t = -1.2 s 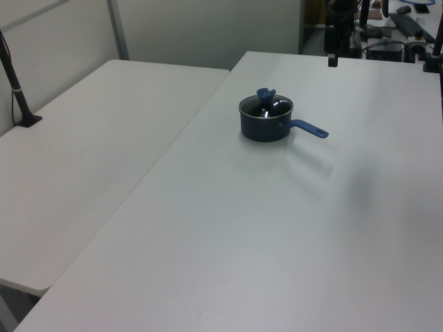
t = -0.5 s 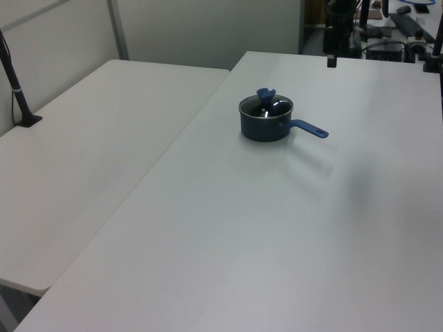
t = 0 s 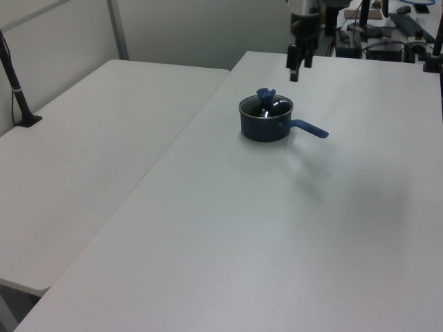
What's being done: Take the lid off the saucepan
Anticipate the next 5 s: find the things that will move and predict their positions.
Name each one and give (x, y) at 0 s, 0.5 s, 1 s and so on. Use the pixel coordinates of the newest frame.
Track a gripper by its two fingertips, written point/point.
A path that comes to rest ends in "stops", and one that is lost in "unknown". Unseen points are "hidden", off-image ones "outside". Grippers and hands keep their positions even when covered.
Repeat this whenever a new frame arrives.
glass lid with blue knob: (266, 105) (266, 105) (266, 105) (265, 105) (265, 104) (266, 97) (300, 88) (326, 92) (330, 116) (332, 132) (327, 143)
gripper: (308, 69)/(295, 82) (285, 74)/(272, 86) (276, 84)/(263, 95) (274, 92)/(263, 102) (270, 95)/(261, 102) (269, 86)/(260, 94) (295, 77)/(289, 85) (327, 78)/(327, 87) (331, 105)/(331, 115) (331, 120)/(332, 130) (327, 133)/(327, 144)

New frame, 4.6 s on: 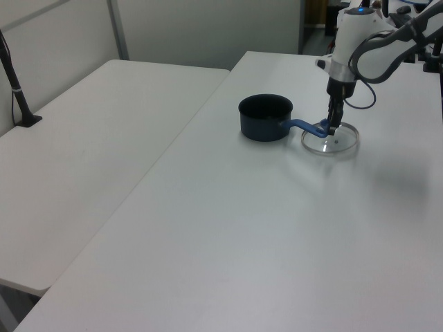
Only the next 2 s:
glass lid with blue knob: (330, 136) (326, 145) stops
gripper: (330, 124)/(331, 134) (328, 133)/(327, 144) (333, 118)/(332, 133) (332, 85)/(324, 100) (338, 52)/(325, 66)

